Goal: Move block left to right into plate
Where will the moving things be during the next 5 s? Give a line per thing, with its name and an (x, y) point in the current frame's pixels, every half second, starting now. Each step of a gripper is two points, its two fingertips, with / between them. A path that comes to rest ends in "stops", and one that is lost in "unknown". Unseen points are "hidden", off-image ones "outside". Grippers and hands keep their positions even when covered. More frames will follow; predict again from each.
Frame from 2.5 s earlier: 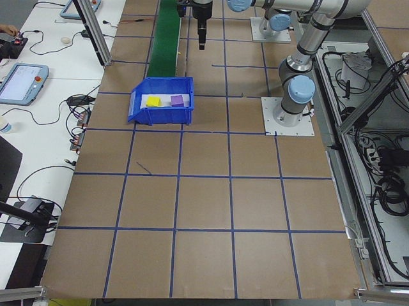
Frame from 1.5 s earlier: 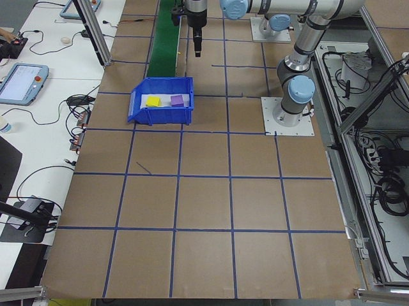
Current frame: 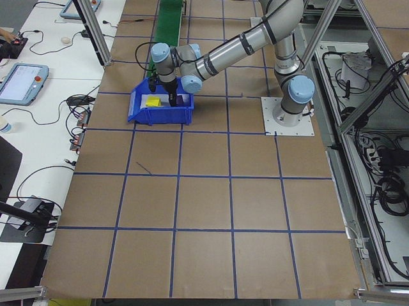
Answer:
purple block: (177, 101) (171, 87) (164, 73) (158, 59) (160, 62) (161, 64) hidden hidden hidden hidden hidden
yellow block: (153, 102) (153, 102) (153, 102) (153, 102) (153, 102) (153, 102) (153, 102) (153, 102) (153, 102) (153, 96) (154, 90)
right gripper: (173, 106)/(174, 98) (167, 91)/(168, 84) (161, 77)/(162, 69) (155, 63)/(157, 55) (156, 63)/(158, 55) (157, 64)/(159, 56) (155, 76)/(157, 68) (152, 91)/(153, 83) (149, 105)/(150, 97) (151, 100)/(152, 92) (152, 95)/(153, 87)

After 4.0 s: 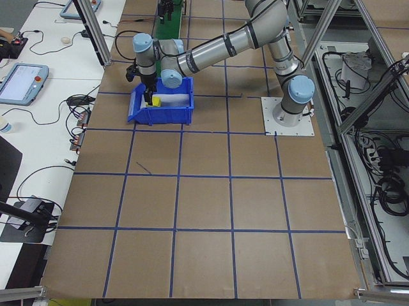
purple block: hidden hidden hidden hidden (166, 42) hidden hidden hidden (167, 18) hidden hidden
yellow block: (153, 102) (153, 96) (154, 91) (156, 73) (158, 59) (159, 62) (160, 64) (161, 64) (162, 59) (162, 55) (163, 52)
right gripper: (149, 105)/(150, 97) (150, 100)/(151, 92) (152, 95)/(153, 87) (155, 78)/(156, 70) (157, 64)/(158, 55) (157, 65)/(160, 57) (158, 66)/(161, 58) (165, 61)/(167, 54) (178, 51)/(179, 44) (187, 51)/(187, 44) (195, 50)/(195, 43)

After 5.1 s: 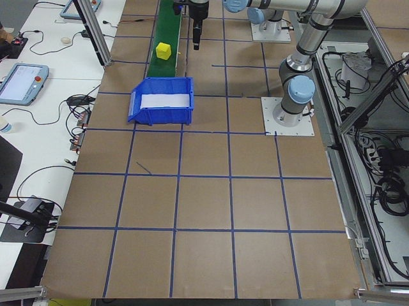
yellow block: (163, 51) (164, 47) (164, 43) (165, 40) (165, 36) (166, 33) (166, 29) (166, 26) (166, 23) (166, 21) hidden

